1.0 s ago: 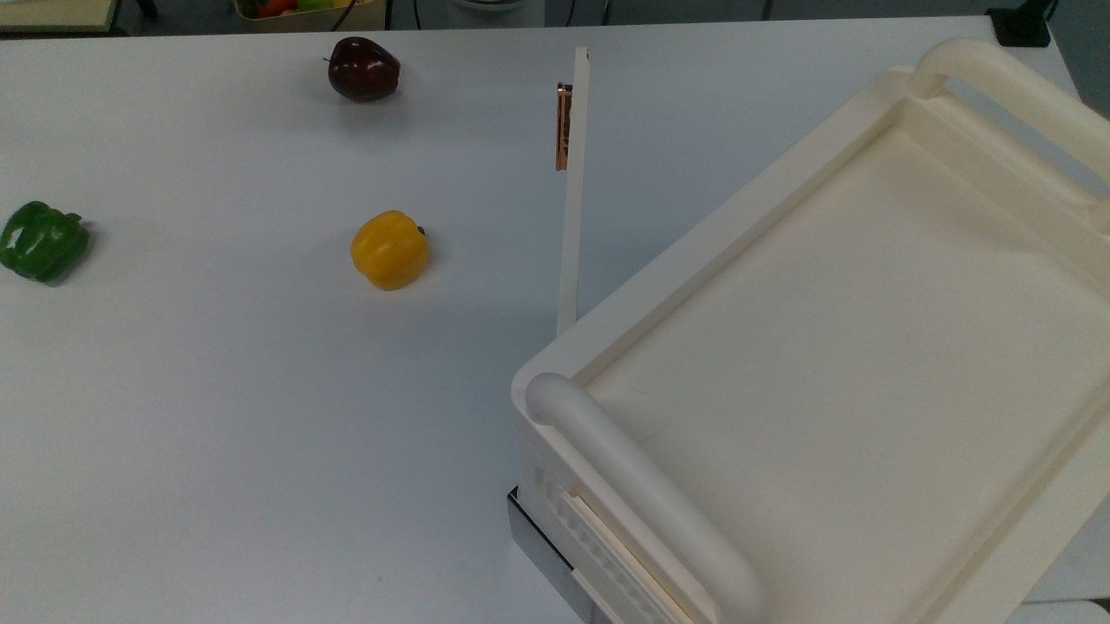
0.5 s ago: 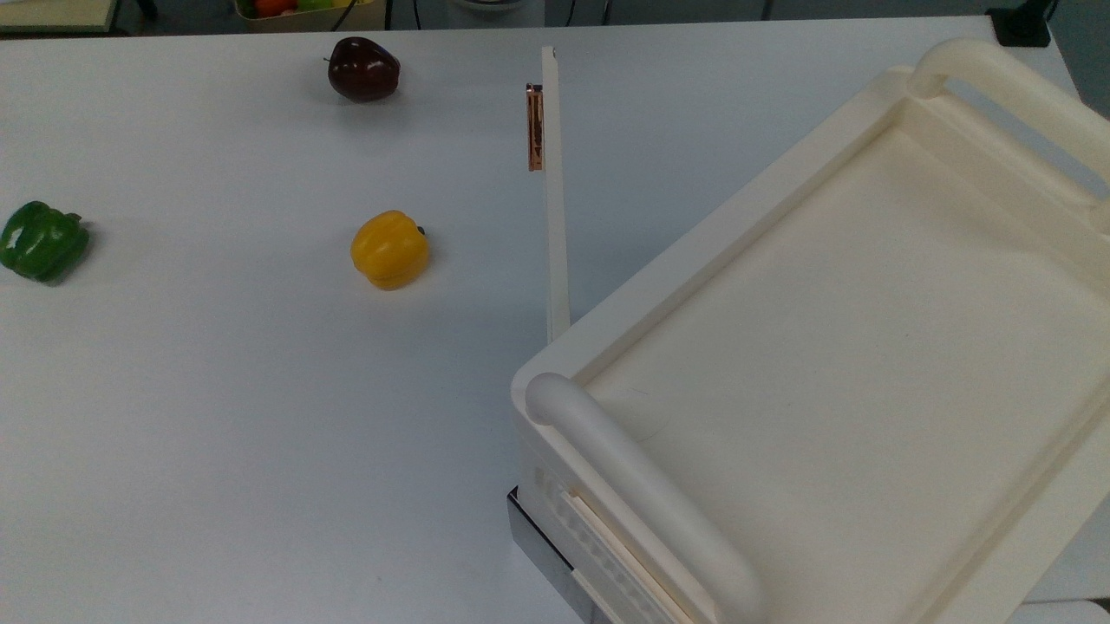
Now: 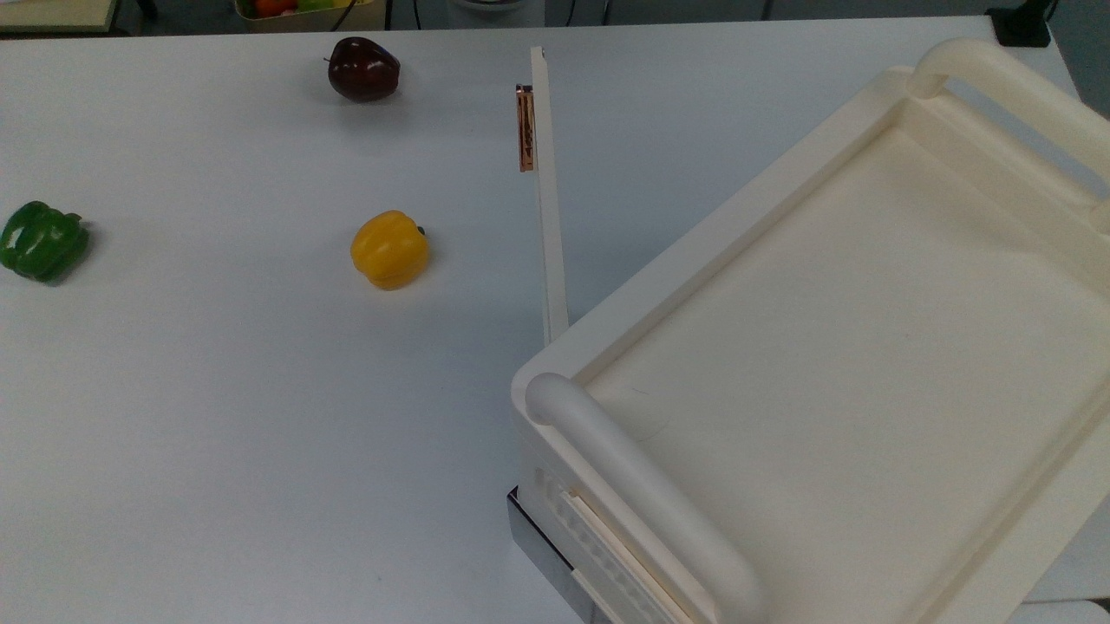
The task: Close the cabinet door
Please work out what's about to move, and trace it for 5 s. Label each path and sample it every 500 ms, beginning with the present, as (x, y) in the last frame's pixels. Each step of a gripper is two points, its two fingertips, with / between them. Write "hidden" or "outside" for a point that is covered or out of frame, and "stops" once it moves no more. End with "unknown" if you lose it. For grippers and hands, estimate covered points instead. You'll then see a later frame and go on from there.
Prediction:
white cabinet door with copper handle: (548, 201) (543, 201) (538, 201) (534, 203) (532, 203) (563, 203) (642, 212) (675, 226) (702, 243) hidden hidden
black robot gripper: outside outside (278, 19)/(286, 19) (319, 59)/(328, 59) (390, 103)/(403, 103) (477, 159)/(492, 159) (578, 175)/(593, 175) (674, 182)/(688, 182) (728, 199)/(742, 198) (746, 219)/(760, 218) (728, 231)/(741, 229)

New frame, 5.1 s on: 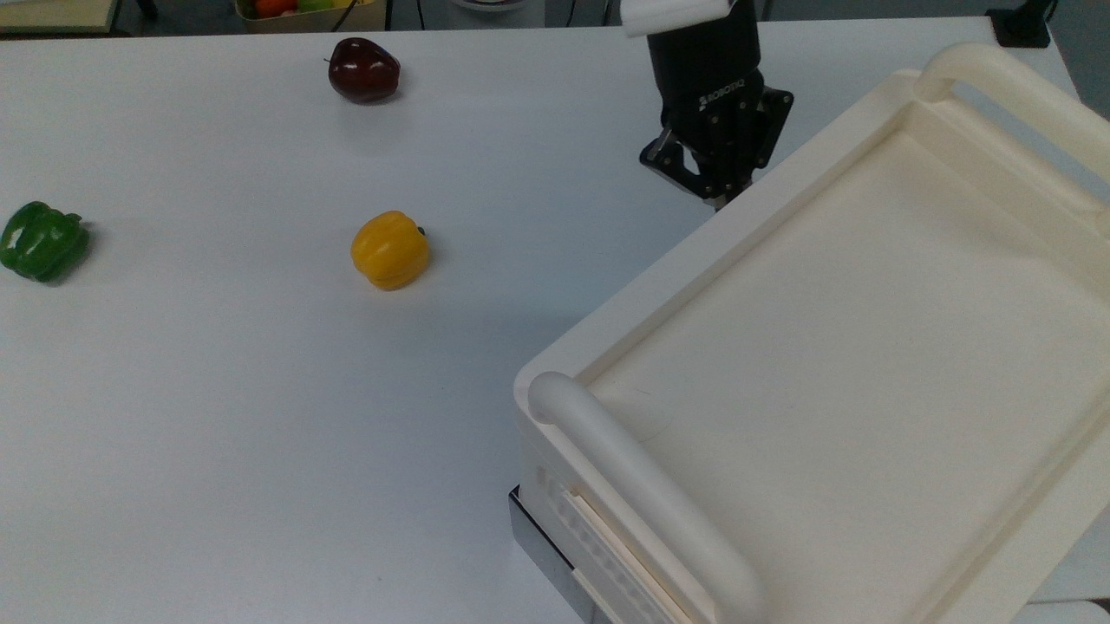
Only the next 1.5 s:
black robot gripper: (725, 232)/(737, 231) (545, 132)/(554, 130) (378, 113)/(432, 113) (308, 99)/(404, 102)

